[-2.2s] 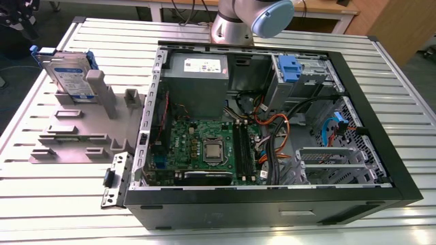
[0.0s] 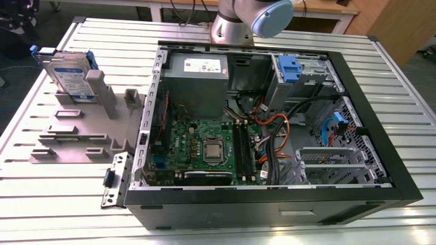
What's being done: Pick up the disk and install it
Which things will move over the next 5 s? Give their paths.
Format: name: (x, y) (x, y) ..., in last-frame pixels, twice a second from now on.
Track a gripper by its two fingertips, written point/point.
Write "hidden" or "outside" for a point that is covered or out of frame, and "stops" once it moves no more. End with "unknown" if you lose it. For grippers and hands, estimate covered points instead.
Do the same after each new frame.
black robot gripper: (33, 44)/(39, 36) (32, 46)/(41, 35) (32, 48)/(43, 35) (33, 49)/(45, 35) (35, 50)/(46, 36) (36, 52)/(48, 38) (38, 55)/(49, 40) (39, 58)/(51, 42) (41, 60)/(52, 45) (43, 62)/(54, 47) (45, 64)/(57, 49)

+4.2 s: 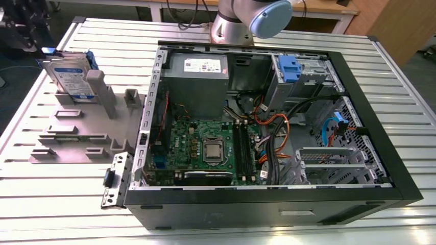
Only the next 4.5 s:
black robot gripper: (42, 61)/(53, 46) (44, 63)/(55, 48) (46, 65)/(58, 51) (48, 67)/(60, 53) (49, 67)/(61, 53) stops

